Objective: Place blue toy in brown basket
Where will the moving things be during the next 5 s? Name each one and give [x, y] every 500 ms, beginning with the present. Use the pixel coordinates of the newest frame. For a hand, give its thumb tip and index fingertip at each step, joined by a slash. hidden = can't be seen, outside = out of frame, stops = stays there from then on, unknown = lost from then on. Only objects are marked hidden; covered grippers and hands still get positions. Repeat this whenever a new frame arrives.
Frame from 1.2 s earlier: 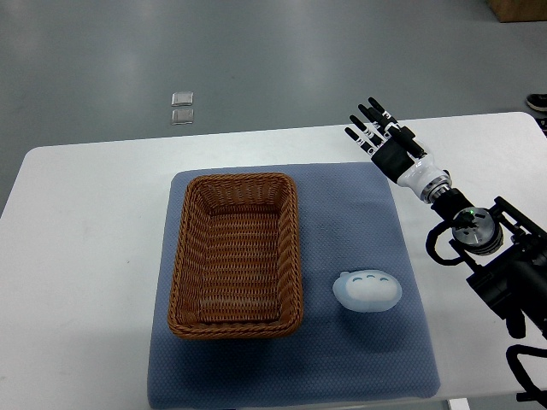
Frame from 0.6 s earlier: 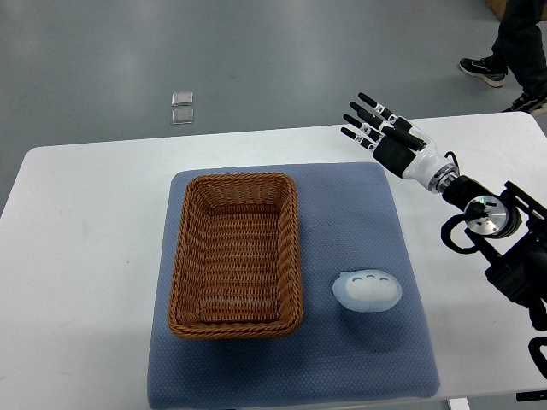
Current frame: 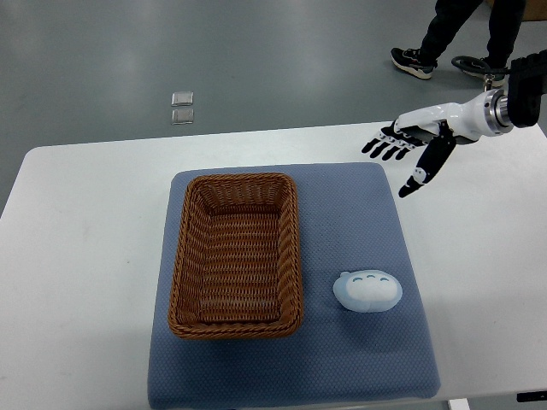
light blue plush toy: [368, 291] [368, 291] [368, 291] [368, 291] [367, 287] [365, 268] [321, 246] [250, 222] [225, 230] [230, 252] [232, 250]
black and white robot hand: [403, 194]/[373, 155] [421, 247]/[378, 205] [412, 274]/[370, 231] [396, 293]/[359, 251] [381, 304]/[350, 264] [373, 277]/[351, 246] [326, 252]/[309, 222] [253, 227]/[238, 196] [230, 236]/[212, 207] [239, 261]/[214, 230] [248, 236]/[219, 196]

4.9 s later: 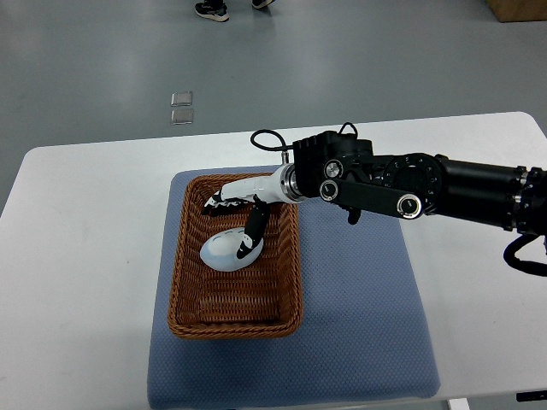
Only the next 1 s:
black and white robot hand: [240, 255]/[208, 214] [280, 167]/[261, 130] [311, 97]/[304, 62]

